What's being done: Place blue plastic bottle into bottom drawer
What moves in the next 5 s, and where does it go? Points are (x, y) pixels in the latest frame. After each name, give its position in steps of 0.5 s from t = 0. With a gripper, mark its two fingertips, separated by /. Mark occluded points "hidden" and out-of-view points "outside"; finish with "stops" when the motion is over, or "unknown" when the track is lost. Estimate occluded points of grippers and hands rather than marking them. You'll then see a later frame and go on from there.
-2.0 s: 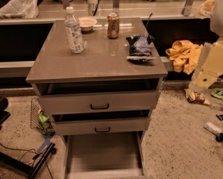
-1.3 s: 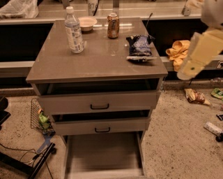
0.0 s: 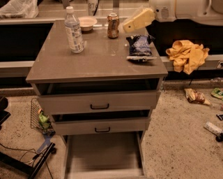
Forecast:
clear plastic bottle with blue label: (74, 32) (74, 32) (74, 32) (74, 32) (74, 32) (74, 32) (74, 32) (74, 31) (75, 26) (75, 20) (76, 13)
robot gripper with yellow fingers: (120, 29)/(131, 0) (116, 27)/(128, 0) (113, 27)/(125, 0) (97, 32)/(116, 8) (85, 34)/(104, 13) (76, 34)/(91, 16) (66, 35)/(79, 20) (68, 32)/(75, 21) (68, 27)/(75, 18) (68, 21)/(75, 11) (68, 14)/(76, 5)

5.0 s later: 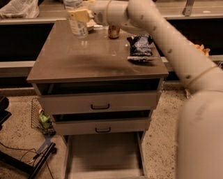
clear plastic bottle with blue label: (76, 13) (78, 12) (74, 29) (103, 78) (130, 108) (138, 117) (134, 120) (126, 137) (118, 151) (116, 152) (113, 153)
robot gripper with yellow fingers: (68, 14)/(76, 5) (70, 14)/(79, 5) (65, 35)/(76, 20) (96, 85)/(107, 69) (125, 113)/(136, 100) (132, 122)/(143, 110) (129, 126)/(138, 112) (123, 143)/(130, 129) (115, 156)/(122, 143) (114, 157)/(121, 144) (110, 158)/(117, 145)

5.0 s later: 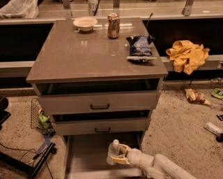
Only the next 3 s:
clear plastic bottle with blue label: (113, 153) (106, 152) (103, 152) (103, 154) (102, 158) stops
robot gripper with yellow fingers: (110, 158)/(117, 145) (105, 157)/(109, 145) (102, 157)/(106, 145) (101, 159)/(105, 147) (101, 163)/(104, 151) (100, 163)/(103, 150) (99, 162)/(103, 149)

